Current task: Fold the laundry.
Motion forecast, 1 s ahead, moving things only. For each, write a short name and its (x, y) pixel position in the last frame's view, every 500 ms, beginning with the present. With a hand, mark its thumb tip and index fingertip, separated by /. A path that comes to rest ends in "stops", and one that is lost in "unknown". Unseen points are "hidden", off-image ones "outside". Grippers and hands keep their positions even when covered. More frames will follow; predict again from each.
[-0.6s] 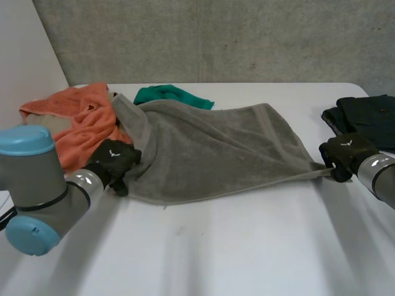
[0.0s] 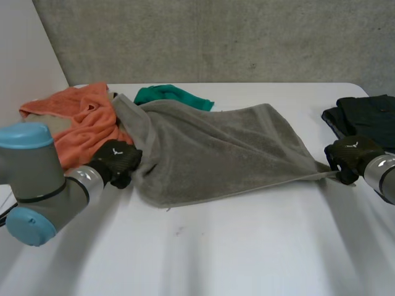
grey towel: (214, 152) (221, 194) (220, 92)
left black-gloved robot hand: (126, 183)/(131, 171) (63, 246)/(79, 229) (64, 12)/(72, 5)
right black-gloved robot hand: (341, 179)/(336, 170) (390, 237)/(381, 226) (380, 52)/(372, 37)

